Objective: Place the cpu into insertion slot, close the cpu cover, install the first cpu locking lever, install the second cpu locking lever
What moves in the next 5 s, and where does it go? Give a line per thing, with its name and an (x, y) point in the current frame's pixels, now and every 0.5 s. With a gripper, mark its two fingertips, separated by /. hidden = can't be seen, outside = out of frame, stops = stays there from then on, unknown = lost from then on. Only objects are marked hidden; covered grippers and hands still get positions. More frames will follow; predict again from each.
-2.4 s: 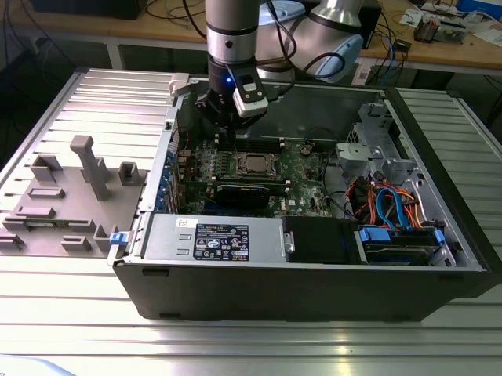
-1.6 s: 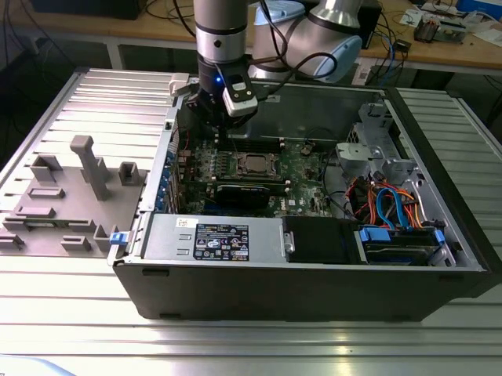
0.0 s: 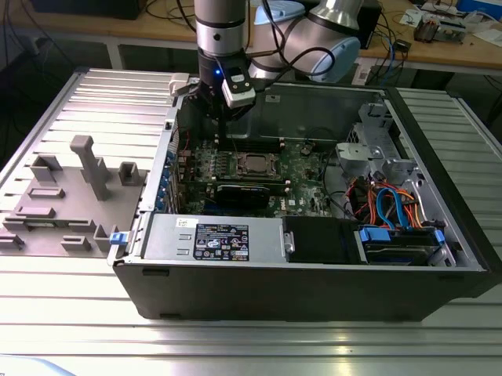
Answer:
metal CPU locking lever: (235, 145) (235, 145) (235, 145) (235, 144) (236, 144) (238, 143) (239, 143) (243, 144) (253, 146) stops
gripper: (222, 133)/(222, 133) (223, 132)/(222, 132) (223, 132)/(223, 132) (223, 132)/(223, 132) (225, 132)/(224, 132) (228, 133)/(228, 133) (233, 133)/(232, 133) stops

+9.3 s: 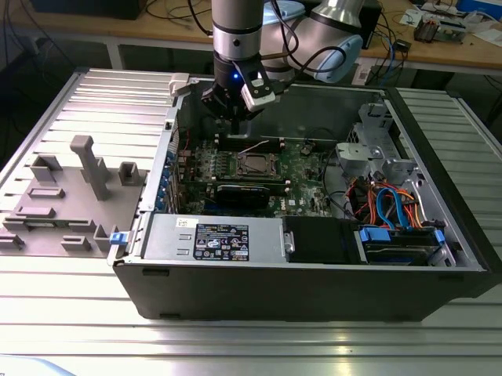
gripper: (235, 132)/(234, 132) (235, 132)/(234, 132) (235, 133)/(235, 133) (241, 136)/(241, 136) (244, 138)/(243, 138) (247, 140)/(247, 140) (250, 141)/(249, 141) (253, 141)/(253, 141) (255, 142)/(255, 142) (258, 142)/(257, 142) (260, 144)/(260, 144)

